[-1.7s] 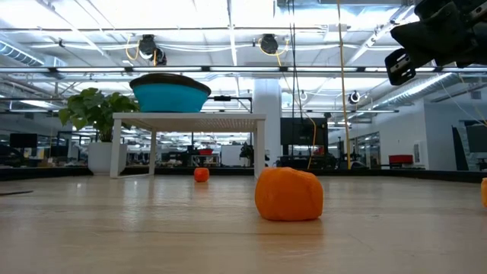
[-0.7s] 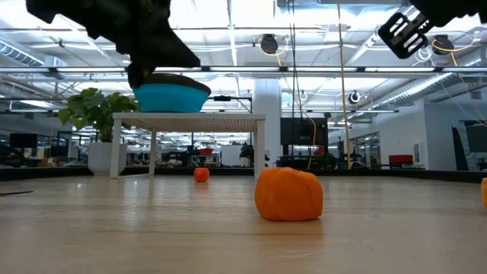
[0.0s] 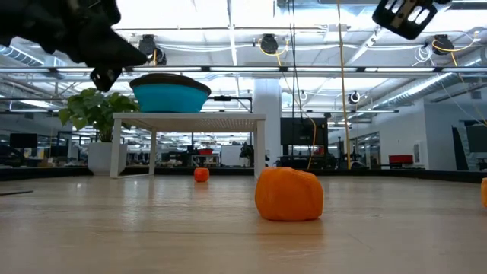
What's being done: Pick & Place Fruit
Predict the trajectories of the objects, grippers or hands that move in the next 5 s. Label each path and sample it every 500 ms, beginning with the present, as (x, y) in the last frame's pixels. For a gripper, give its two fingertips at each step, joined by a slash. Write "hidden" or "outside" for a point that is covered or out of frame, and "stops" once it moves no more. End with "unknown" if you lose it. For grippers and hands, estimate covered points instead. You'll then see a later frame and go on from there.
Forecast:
robot's left gripper: (149, 59)/(149, 59) (125, 74)/(124, 74) (120, 77)/(119, 76) stops
robot's right gripper: outside (427, 26)/(427, 26) outside outside outside outside outside outside outside outside outside

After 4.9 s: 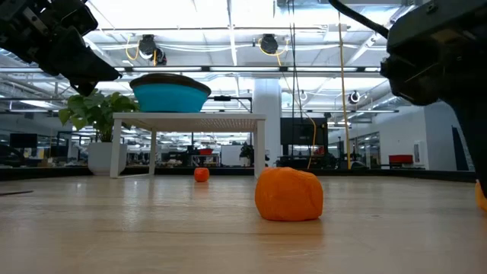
orange clay fruit with stem: (485, 195) (483, 195) (482, 195) (459, 194) (334, 106) (244, 14) (234, 32) (230, 24) (227, 14) (231, 17) (231, 14)
robot's left gripper: (120, 76)/(118, 75) (120, 76)/(118, 75) (120, 76)/(118, 75) (120, 76)/(118, 74) (124, 64)/(123, 62) (131, 35)/(130, 32) (151, 15)/(151, 12) outside (213, 12)/outside (223, 19)/outside (223, 22)/(234, 1)
robot's right gripper: outside outside outside (452, 200)/(468, 206) (314, 99)/(323, 113) (239, 6)/(241, 18) (231, 35)/(232, 38) (220, 18)/(221, 18) (225, 19)/(226, 15) (230, 23)/(231, 19) (229, 18)/(231, 13)

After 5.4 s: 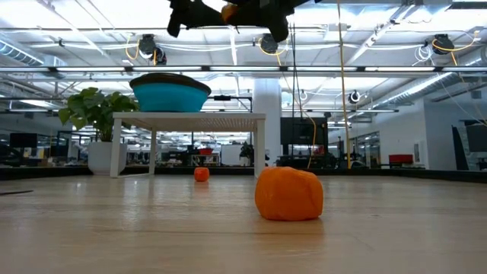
orange clay fruit with stem: (231, 14) (232, 16) (232, 17) (232, 20) (228, 27) (205, 39) (185, 52) (174, 70) (170, 81) hidden hidden
robot's left gripper: (232, 20)/(244, 2) (235, 21)/(249, 5) (237, 20)/(244, 12) (237, 22)/(243, 15) (233, 28)/(238, 23) (210, 28)/(216, 26) (185, 55)/(191, 55) (175, 75)/(181, 74) (179, 79)/(185, 76) (174, 82)/(181, 80) (171, 79)/(182, 77)
robot's right gripper: (230, 21)/(231, 16) (232, 23)/(234, 18) (232, 23)/(234, 19) (234, 29)/(236, 27) (234, 36)/(240, 33) (260, 71)/(266, 69) (266, 80)/(270, 79) stops

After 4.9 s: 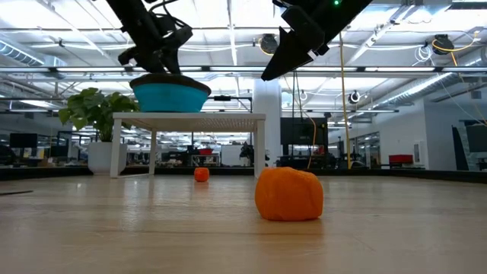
robot's left gripper: (171, 81)/(181, 79) (172, 50)/(182, 43) (178, 7)/(179, 3) (185, 11)/(185, 10) (196, 56)/(196, 56) (206, 107)/(210, 105) (202, 133)/(218, 130) (198, 150)/(217, 147) (197, 155)/(217, 152) (195, 166)/(215, 164) (195, 176)/(215, 176)
robot's right gripper: (264, 79)/(269, 78) (264, 78)/(269, 77) (265, 78)/(269, 77) (264, 78)/(269, 77) (266, 77)/(271, 78) (292, 97)/(290, 99) (301, 91)/(301, 91) (330, 71)/(330, 71) (376, 49)/(376, 49) (383, 41)/(383, 41) (383, 40)/(383, 40)

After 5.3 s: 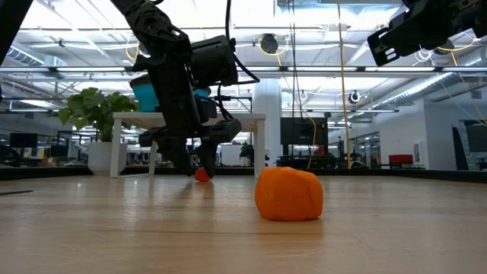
red-orange clay fruit: (202, 174) (203, 175) (211, 137) (237, 37) hidden hidden hidden hidden hidden (206, 46) (196, 65)
robot's left gripper: (196, 175)/(215, 176) (201, 180)/(210, 181) (209, 153)/(216, 151) (246, 20)/(248, 11) outside outside outside outside (239, 13)/(242, 5) (206, 50)/(210, 46) (194, 65)/(197, 65)
robot's right gripper: (383, 40)/(383, 40) (381, 37)/(381, 37) (380, 34)/(380, 34) (380, 33)/(380, 33) (379, 34)/(379, 34) (379, 34)/(379, 34) (379, 34)/(379, 34) (379, 34)/(379, 34) (379, 34)/(379, 34) (379, 35)/(379, 35) (372, 40)/(372, 40)

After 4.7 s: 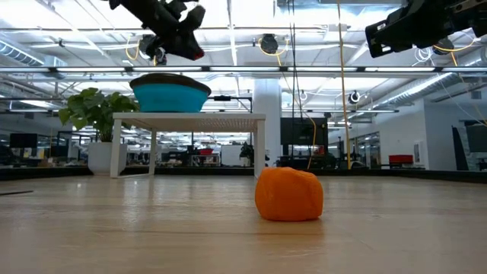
red-orange clay fruit: (198, 55) (196, 72) (195, 79) hidden hidden hidden hidden hidden hidden hidden hidden
robot's left gripper: (198, 56)/(203, 54) (194, 75)/(198, 75) (194, 82)/(197, 82) (192, 86)/(196, 85) (192, 86)/(199, 84) (195, 71)/(204, 66) (206, 17)/(213, 6) outside outside outside outside
robot's right gripper: (376, 37)/(376, 37) (372, 40)/(372, 40) (371, 40)/(371, 40) (371, 40)/(371, 40) (372, 38)/(372, 38) (386, 34)/(386, 34) (397, 27)/(397, 27) (401, 20)/(401, 20) stops

